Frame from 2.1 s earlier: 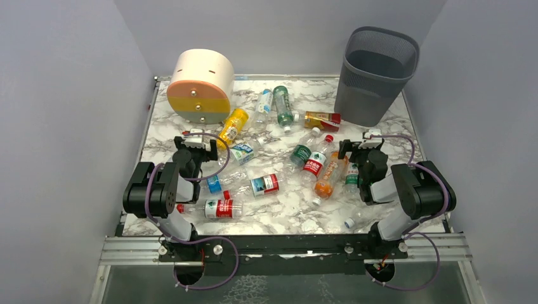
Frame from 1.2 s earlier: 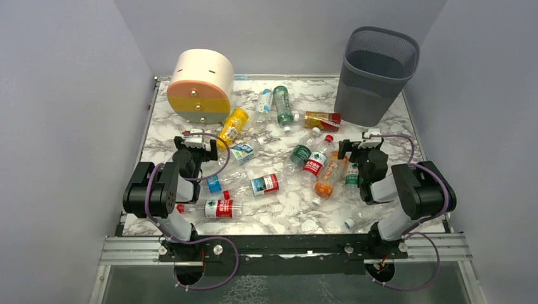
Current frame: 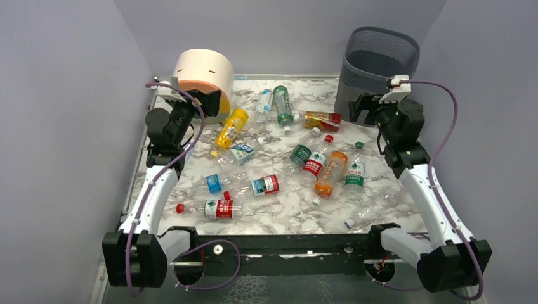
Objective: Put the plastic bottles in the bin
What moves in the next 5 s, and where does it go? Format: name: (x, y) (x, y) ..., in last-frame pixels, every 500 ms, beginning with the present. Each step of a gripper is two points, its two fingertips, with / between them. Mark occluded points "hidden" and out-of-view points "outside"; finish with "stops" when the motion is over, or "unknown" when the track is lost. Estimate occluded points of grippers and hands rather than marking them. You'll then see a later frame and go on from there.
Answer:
green-capped bottle with green and white label: (356, 170) (356, 170) (356, 170) (355, 171) (352, 171) (353, 150) (358, 102) (364, 58) (385, 37) (400, 34) hidden
left gripper: (189, 91)/(220, 91) (193, 93)/(227, 99) (226, 100)/(253, 120) (242, 105)/(264, 129) (242, 105)/(264, 129) (243, 105)/(265, 129) (245, 106)/(266, 130) (247, 108)/(267, 133) (246, 109)/(266, 134) (245, 110)/(265, 135) (242, 113)/(264, 138)
right gripper: (350, 103)/(378, 99) (353, 107)/(378, 113) (351, 139)/(372, 147) (347, 157)/(368, 164) (345, 165)/(362, 169) (348, 144)/(363, 149) (352, 99)/(368, 105) (358, 56)/(375, 66) (380, 33)/(395, 46) (394, 36)/(408, 52) (386, 57)/(403, 75)

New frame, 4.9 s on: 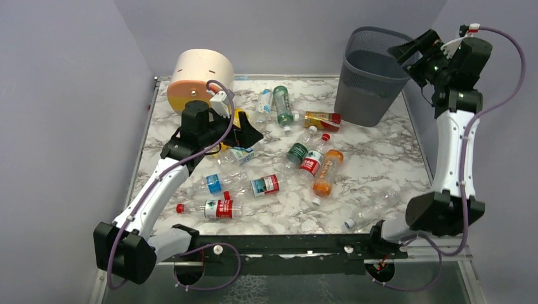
orange drink bottle: (327, 175) (327, 175) (327, 175) (327, 175) (327, 175) (327, 175) (327, 175) (327, 175) (330, 178) (333, 173) (337, 145)
left gripper: (242, 112)/(264, 137) (240, 120)/(264, 147) (244, 127)/(265, 156) (240, 132)/(261, 161) (240, 128)/(262, 157) (240, 134)/(263, 163) (240, 139)/(263, 168) (237, 145)/(262, 173) (238, 150)/(261, 179) (238, 145)/(261, 174) (237, 139)/(260, 167)
right gripper: (388, 50)/(404, 69) (369, 97)/(390, 113) (358, 122)/(374, 138) (349, 146)/(366, 160) (338, 161)/(357, 172) (329, 170)/(349, 180) (324, 172)/(345, 182) (324, 167)/(342, 179) (321, 172)/(339, 181) (324, 168)/(342, 176) (328, 141)/(347, 149)

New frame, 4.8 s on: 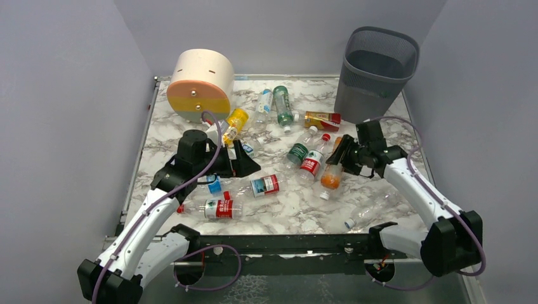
orange drink bottle: (335, 166) (339, 120) (360, 80) (394, 54) (397, 51) (380, 61) (362, 70) (367, 75) (367, 84) stops
left gripper: (237, 139)/(261, 168) (236, 138)/(260, 166) (235, 138)/(260, 166) (235, 139)/(260, 167) (235, 141)/(259, 169) (235, 142)/(259, 170) (235, 142)/(259, 170) (246, 144)/(268, 173) (293, 161)/(303, 193) (349, 190)/(344, 216) (361, 197)/(364, 215)
right gripper: (327, 162)/(345, 170) (330, 116)/(349, 126) (351, 76)/(370, 89) (387, 47)/(403, 65) (396, 39)/(406, 61) (395, 35)/(402, 57) (393, 30)/(398, 54) (386, 53)/(396, 74) (378, 90)/(393, 109) (372, 117)/(392, 136) (371, 123)/(394, 141)

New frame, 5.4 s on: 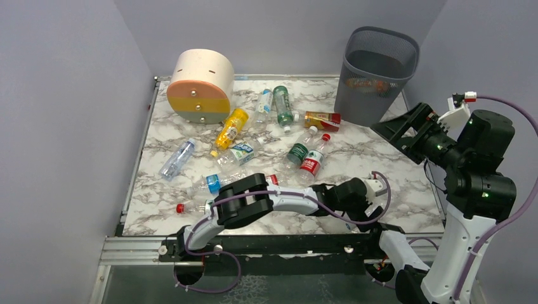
clear unlabelled bottle: (374, 208) (374, 208) (348, 192) (321, 175) (311, 169) (307, 165) (307, 166) (307, 168) (307, 168) (307, 169) (306, 163)
left gripper: (370, 202)/(380, 215) (370, 202)/(377, 212) (340, 190)/(348, 201) (310, 179)/(319, 191) (299, 172)/(309, 186) (294, 169)/(305, 184) (295, 169)/(307, 184) (296, 170)/(308, 185) (286, 170)/(302, 188) (268, 170)/(290, 192) (251, 173)/(278, 197)
right gripper: (371, 127)/(395, 145) (370, 129)/(393, 148) (363, 134)/(383, 152) (357, 139)/(373, 156) (348, 140)/(360, 157) (337, 140)/(345, 157) (320, 141)/(331, 157) (311, 145)/(325, 159) (310, 147)/(324, 160) (311, 148)/(326, 160) (312, 141)/(327, 153)

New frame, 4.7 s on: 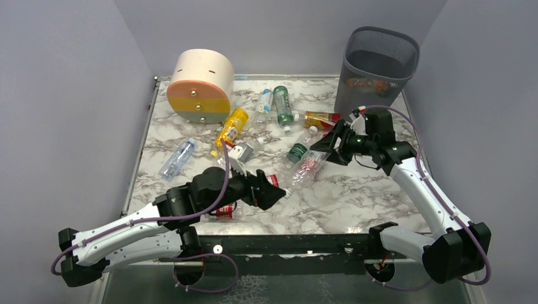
clear unlabelled bottle: (307, 169) (306, 159) (306, 107) (354, 73) (386, 51) (390, 49) hidden hidden hidden hidden hidden
left gripper: (261, 170)/(286, 193) (245, 175)/(273, 200) (245, 180)/(272, 207) (249, 177)/(274, 204) (257, 175)/(278, 201) (267, 172)/(284, 198) (272, 170)/(286, 195) (291, 164)/(293, 191) (309, 156)/(319, 173) (311, 155)/(331, 165) (309, 158)/(325, 166)
right gripper: (311, 148)/(326, 160) (313, 136)/(328, 149) (318, 82)/(335, 97) (370, 53)/(379, 72) (404, 35)/(409, 57) (403, 34)/(409, 56) (392, 35)/(400, 58) (364, 89)/(377, 106) (355, 116)/(370, 131) (354, 122)/(369, 136) (352, 126)/(368, 140)

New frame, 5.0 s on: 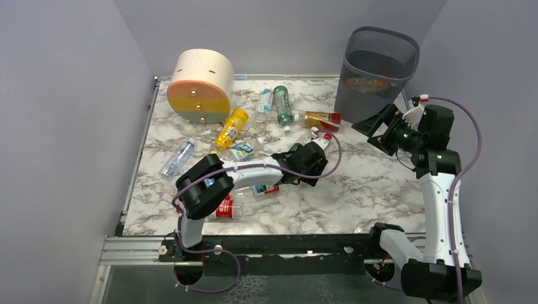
red-capped bottle with red label: (314, 158) (311, 160) (310, 157) (309, 156) (310, 156) (310, 156) (310, 156) (310, 142) (314, 96) (368, 55) (382, 46)
left gripper: (308, 158)/(325, 166) (303, 161)/(320, 170) (299, 161)/(310, 177) (297, 160)/(307, 180) (297, 160)/(307, 180) (297, 160)/(307, 180) (299, 157)/(310, 182) (285, 136)/(307, 162) (258, 135)/(290, 163) (250, 141)/(282, 170) (251, 142)/(283, 171)
right gripper: (352, 126)/(368, 140) (349, 130)/(365, 144) (341, 134)/(354, 150) (325, 136)/(337, 151) (312, 141)/(324, 155) (307, 142)/(323, 156) (307, 143)/(323, 156) (306, 130)/(323, 142) (315, 78)/(333, 92) (376, 39)/(386, 59) (391, 27)/(398, 51)

